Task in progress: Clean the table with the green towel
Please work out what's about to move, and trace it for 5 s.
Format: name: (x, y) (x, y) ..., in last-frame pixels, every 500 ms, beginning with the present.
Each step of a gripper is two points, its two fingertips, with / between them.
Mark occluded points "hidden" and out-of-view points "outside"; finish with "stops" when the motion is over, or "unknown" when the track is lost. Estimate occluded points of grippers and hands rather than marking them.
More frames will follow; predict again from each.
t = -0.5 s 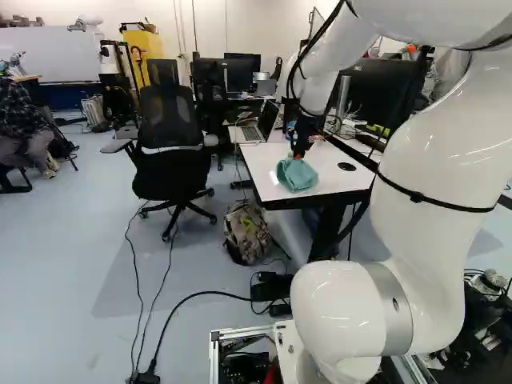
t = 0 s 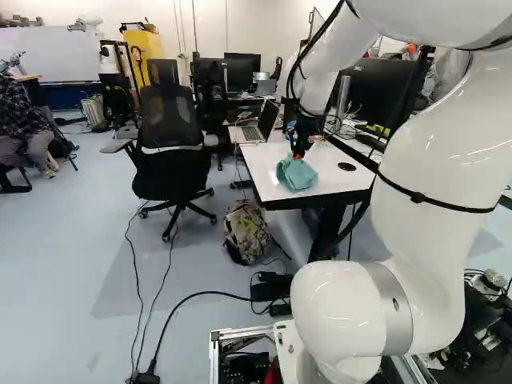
green towel: (297, 174) (307, 165) (316, 157) (327, 154) (337, 154) (338, 166) stops
robot's right gripper: (294, 160)/(295, 160) (302, 151)/(304, 151) (315, 141)/(316, 141) (326, 139)/(327, 139) (337, 138)/(338, 138) (341, 137)/(349, 138) (332, 133)/(361, 137) (330, 130)/(364, 134) (329, 130)/(362, 135) (323, 132)/(356, 137) (313, 137)/(345, 140)

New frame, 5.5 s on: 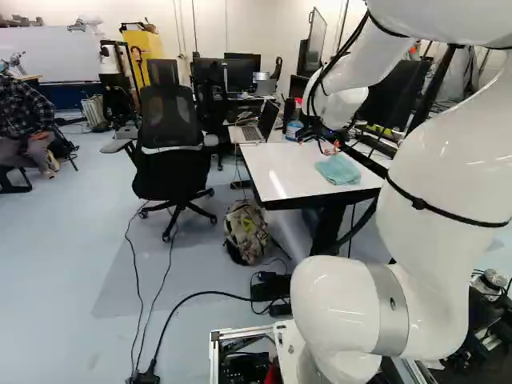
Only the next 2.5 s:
robot's right gripper: (300, 143)/(332, 146) (286, 152)/(318, 153) (275, 160)/(308, 161) (269, 168)/(302, 167) (265, 173)/(299, 172) (264, 175)/(298, 173)

